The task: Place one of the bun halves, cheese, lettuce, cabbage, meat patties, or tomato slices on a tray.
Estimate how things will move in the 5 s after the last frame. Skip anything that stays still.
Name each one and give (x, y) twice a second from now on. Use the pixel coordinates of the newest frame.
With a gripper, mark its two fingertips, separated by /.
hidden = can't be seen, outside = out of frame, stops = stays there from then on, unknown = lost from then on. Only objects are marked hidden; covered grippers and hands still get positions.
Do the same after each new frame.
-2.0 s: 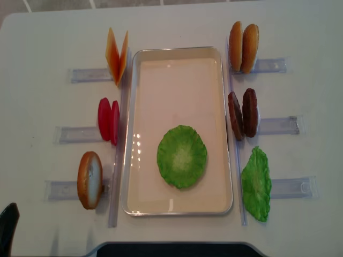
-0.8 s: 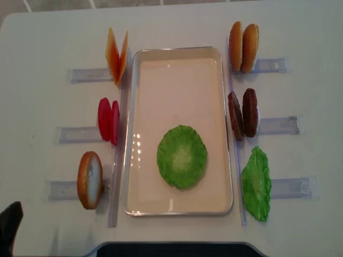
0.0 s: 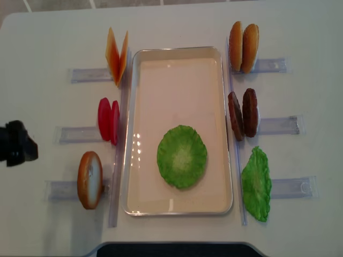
red tomato slice: (115, 123) (115, 123) (115, 123) (115, 123) (115, 123) (115, 123) (115, 123) (115, 123) (115, 123) (118, 120) (124, 116)
robot's left gripper: outside/(28, 158) outside/(28, 106) outside/(31, 88) outside/(30, 90) (40, 98)/(79, 91) (93, 105)/(131, 99) (100, 114)/(137, 109) (103, 121)/(140, 116) (100, 126)/(136, 124) (108, 129)/(128, 128) (113, 128)/(117, 128)

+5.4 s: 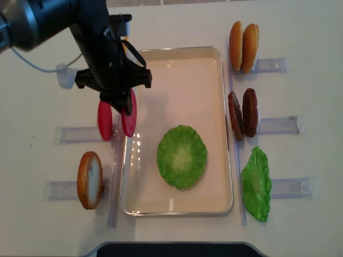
red tomato slice: (129, 112) (157, 134) (179, 145) (186, 154) (186, 158) (183, 157) stops
robot's left gripper: (124, 114)/(128, 114) (155, 117)/(158, 116) (192, 138)/(194, 138) (193, 153)/(196, 152) (192, 154)/(194, 153) (186, 153)/(194, 151) (174, 143)/(201, 135) (141, 111)/(175, 107) (49, 84)/(89, 82) outside/(28, 83) outside/(26, 132)

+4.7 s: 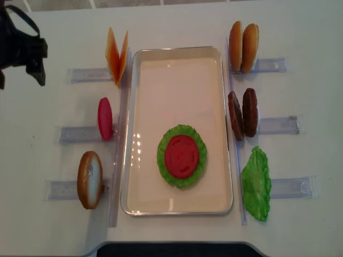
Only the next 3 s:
robot's left gripper: outside/(27, 90) outside/(31, 155) outside/(33, 200) outside/(22, 195) outside/(1, 192) outside/(15, 195) outside/(12, 194)

